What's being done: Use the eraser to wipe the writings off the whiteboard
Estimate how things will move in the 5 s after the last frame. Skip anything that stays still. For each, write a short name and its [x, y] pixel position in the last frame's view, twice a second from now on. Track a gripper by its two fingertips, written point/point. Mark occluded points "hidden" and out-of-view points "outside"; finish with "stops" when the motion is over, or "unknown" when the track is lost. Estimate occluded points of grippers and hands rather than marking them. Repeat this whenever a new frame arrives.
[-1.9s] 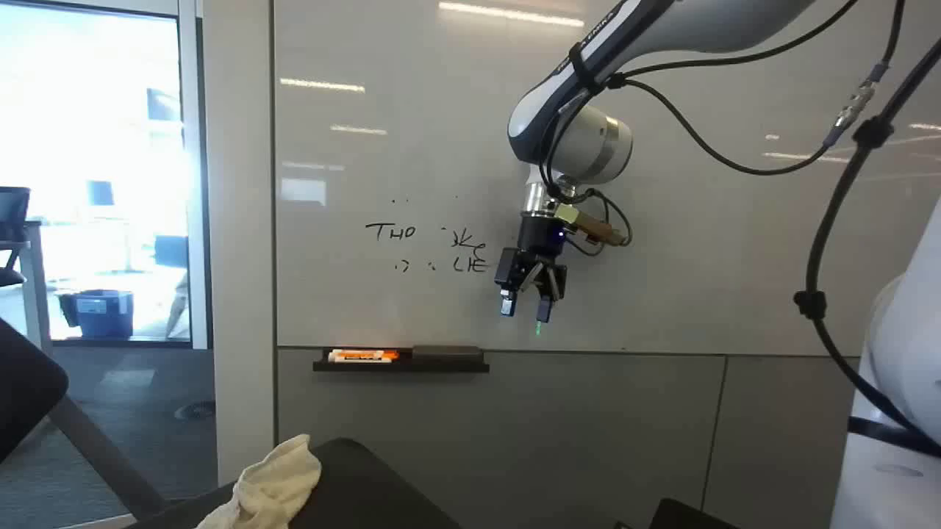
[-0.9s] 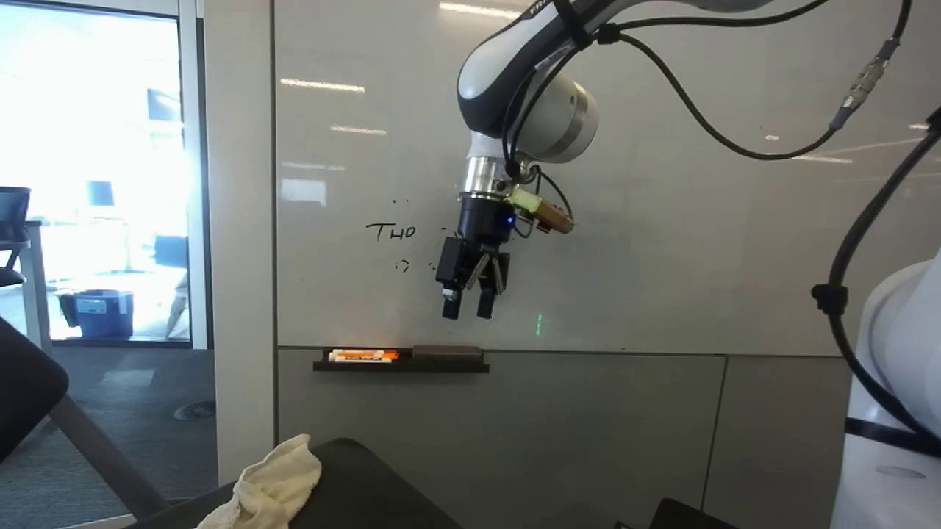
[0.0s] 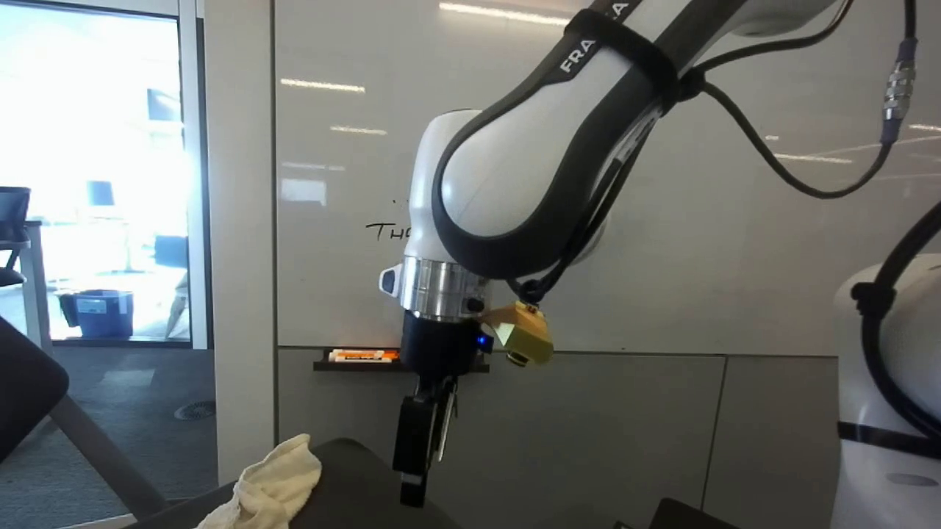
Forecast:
cream cloth: [265, 491] [265, 491] [265, 491] [265, 491] [263, 491] [250, 492] [237, 492] [230, 493] stops
black office chair: [243, 478] [243, 478] [243, 478] [243, 478] [241, 478] [247, 486] [254, 495] [261, 498] [267, 501] stops
gripper: [435, 449]/[415, 500] [445, 515]/outside outside outside outside outside outside [440, 492]/[440, 503] [446, 503]/outside [435, 508]/outside [430, 524]/outside

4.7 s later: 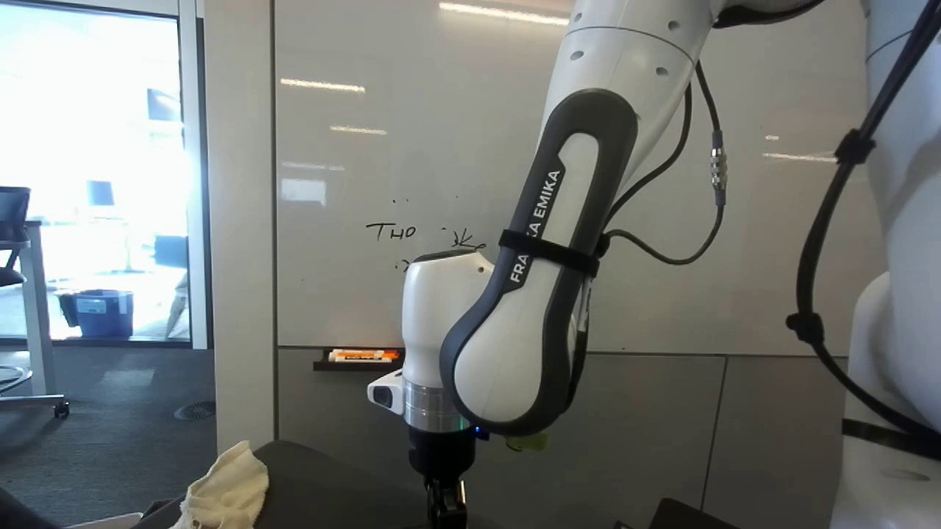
dark whiteboard eraser: hidden hidden hidden hidden hidden hidden [418, 488] [420, 380] [423, 294] [417, 242] [407, 216]
gripper: [435, 519]/outside [427, 525]/outside [427, 520]/outside [429, 517]/outside [428, 515]/outside outside [435, 505]/outside [439, 374]/[440, 397] [444, 291]/[439, 313] [440, 234]/[434, 258] [423, 207]/[416, 233]

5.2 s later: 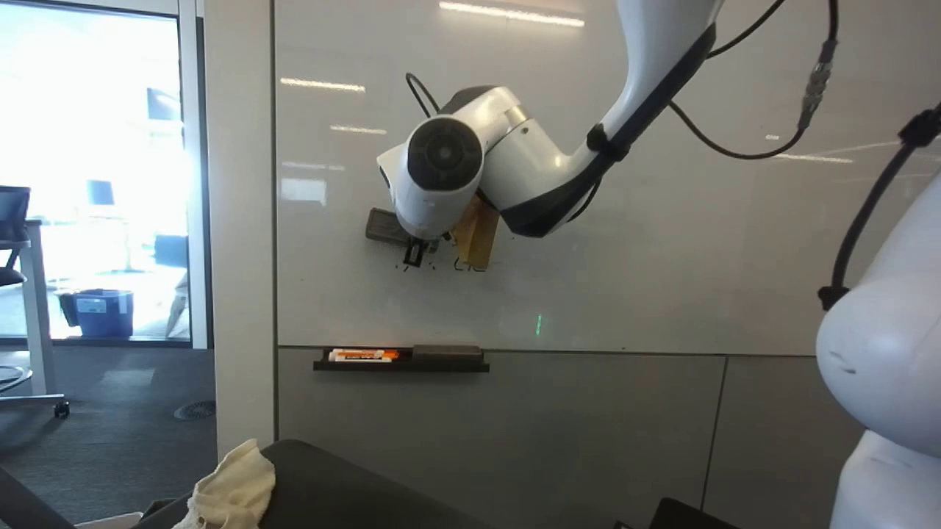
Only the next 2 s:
dark whiteboard eraser: [403, 231] [397, 246] [398, 231] [441, 237] [484, 244]
gripper: [421, 224]/[413, 250] [413, 237]/[406, 263] [418, 224]/[409, 250] [454, 220]/[445, 245] [504, 227]/[495, 252]

